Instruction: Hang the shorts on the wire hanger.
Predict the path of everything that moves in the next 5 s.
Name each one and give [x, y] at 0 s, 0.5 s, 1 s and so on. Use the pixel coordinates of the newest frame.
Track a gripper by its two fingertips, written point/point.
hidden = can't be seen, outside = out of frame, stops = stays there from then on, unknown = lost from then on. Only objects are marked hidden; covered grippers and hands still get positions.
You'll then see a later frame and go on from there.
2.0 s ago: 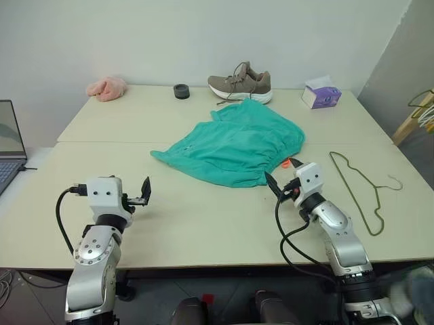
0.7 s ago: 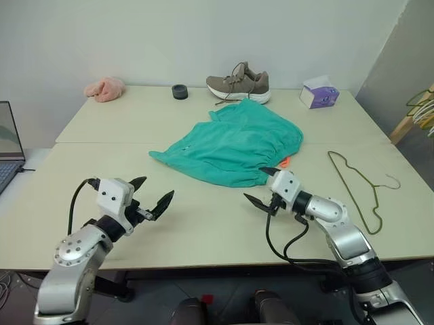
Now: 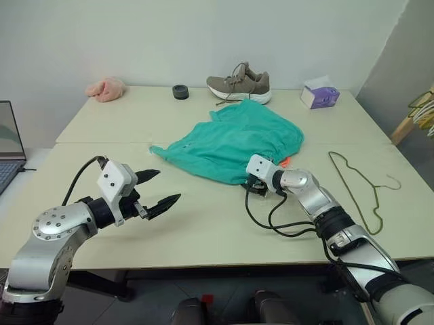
teal shorts: [237, 144] [237, 142] [229, 146] [222, 149] [218, 161] [219, 188] [222, 211] [223, 212] [227, 213] [213, 217] [213, 217]
green wire hanger: [364, 190] [364, 190] [353, 182] [339, 175] [336, 173] [340, 174] [344, 175] [346, 175] [351, 180] [336, 171] [334, 173]
left gripper: [161, 171]/[181, 194] [154, 154]/[176, 178] [167, 148]/[180, 173] [172, 170]/[177, 182] [167, 204]/[169, 208] [162, 252]/[163, 259] [158, 296]/[155, 309] [174, 261]/[171, 301] [207, 179]/[216, 211] [224, 171]/[228, 206] [228, 163]/[232, 198]
right gripper: [239, 183]/[250, 165] [245, 174]/[247, 170] [247, 173]/[248, 170] [248, 171]/[249, 168] [254, 179]/[254, 176] [266, 211]/[266, 208] [280, 243]/[278, 234] [279, 249]/[269, 209] [332, 169]/[364, 157] [344, 181]/[373, 169] [340, 180]/[353, 173]

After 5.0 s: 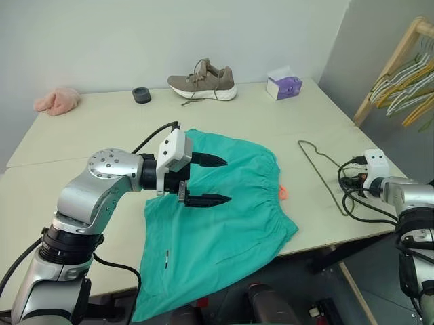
green wire hanger: [334, 173] [332, 172] [280, 148] [249, 151] [236, 155] [237, 161] [238, 167] [240, 174] [242, 176] [262, 168] [329, 188]
left gripper: [228, 163]/[232, 198] [217, 165]/[223, 196] [187, 139]/[201, 160] [195, 164]/[203, 184] [200, 181]/[203, 195] [199, 185]/[201, 194] [198, 189]/[198, 193] [198, 189]/[198, 193] [199, 189]/[199, 192] [188, 148]/[195, 158] [191, 197]/[195, 209]
right gripper: [340, 180]/[353, 173] [341, 173]/[344, 170] [294, 142]/[296, 139] [264, 142]/[264, 139] [255, 148]/[256, 141] [267, 163]/[271, 148] [280, 178]/[286, 154] [276, 194]/[277, 173] [272, 190]/[273, 187] [289, 197]/[290, 194] [347, 233]/[349, 230]

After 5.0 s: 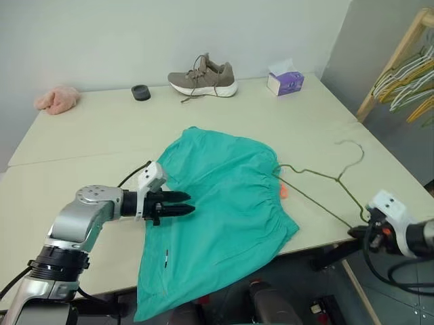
teal shorts: [211, 218] [209, 219] [206, 219] [204, 219] [202, 219] [200, 218] [200, 217] [197, 215] [196, 214] [194, 217] [193, 220]
green wire hanger: [329, 188] [330, 191] [325, 187] [324, 188] [313, 189] [292, 185] [276, 179] [264, 161] [248, 152] [233, 164] [224, 171]
left gripper: [191, 197]/[195, 209] [196, 204]/[200, 216] [198, 208]/[202, 221] [199, 195]/[203, 207] [196, 173]/[203, 185] [193, 170]/[200, 182] [191, 170]/[198, 182] [185, 158]/[195, 172] [177, 136]/[189, 159] [179, 139]/[187, 170] [180, 156]/[191, 185]
right gripper: [347, 233]/[349, 230] [347, 238]/[348, 235] [340, 234]/[341, 231] [334, 237]/[335, 234] [319, 240]/[319, 237] [300, 233]/[300, 230] [284, 223]/[285, 219] [272, 203]/[273, 200] [265, 189]/[266, 186] [261, 189]/[263, 186] [257, 186]/[258, 183]

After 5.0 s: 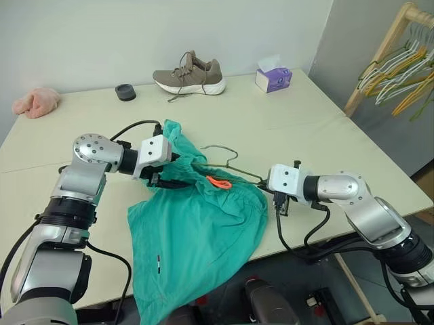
teal shorts: [193, 220] [192, 221] [193, 221] [195, 221] [205, 219] [218, 219] stops
green wire hanger: [224, 171] [224, 167] [225, 166] [225, 163] [226, 156] [222, 160] [225, 167] [226, 163] [228, 161] [227, 164] [225, 172]
left gripper: [180, 156]/[191, 185] [193, 180]/[193, 183] [192, 185]/[192, 187] [194, 183]/[194, 186] [196, 179]/[196, 182] [189, 189]/[189, 192] [186, 184]/[186, 187] [187, 182]/[187, 184] [189, 182]/[189, 185] [187, 185]/[187, 188] [185, 190]/[185, 192]
right gripper: [257, 186]/[258, 183] [266, 186]/[267, 179] [291, 202]/[296, 179] [261, 210]/[275, 195] [269, 198]/[271, 196] [279, 185]/[281, 182] [281, 186]/[283, 183] [282, 187]/[284, 185] [283, 189]/[285, 187] [283, 189]/[285, 186] [280, 187]/[282, 184]

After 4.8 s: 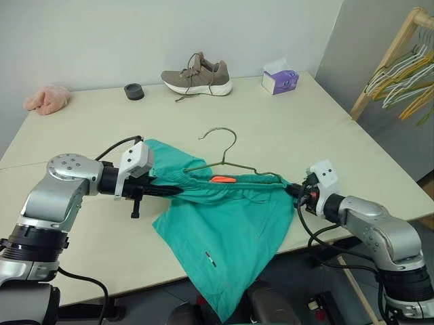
teal shorts: [219, 221] [222, 219] [225, 218] [226, 220] [227, 220] [229, 220] [236, 215] [280, 217] [376, 207] [410, 197] [421, 193]
green wire hanger: [224, 171] [226, 175] [228, 180] [230, 181] [233, 181] [235, 176] [249, 169] [330, 173] hidden hidden hidden
left gripper: [184, 189]/[184, 192] [187, 191]/[187, 194] [189, 193]/[189, 195] [192, 194]/[192, 197] [194, 195]/[194, 198] [187, 175]/[193, 188] [162, 137]/[178, 158] [221, 169]/[224, 197] [281, 152]/[287, 185] [301, 130]/[309, 167] [318, 112]/[327, 152]
right gripper: [284, 190]/[286, 187] [274, 184]/[276, 180] [269, 184]/[273, 175] [266, 196]/[274, 174] [263, 197]/[268, 185] [262, 196]/[265, 193] [276, 198]/[278, 196] [328, 218]/[330, 215] outside outside outside

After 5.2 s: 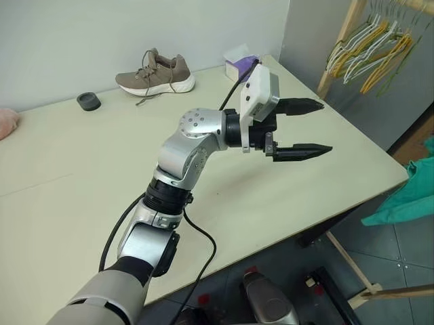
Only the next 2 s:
teal shorts: [419, 193] [418, 198] [419, 199] [421, 214] [423, 205]
left gripper: [324, 106]/[333, 148] [344, 91]/[353, 131] [341, 94]/[349, 136] [322, 99]/[330, 138] [234, 111]/[253, 135]

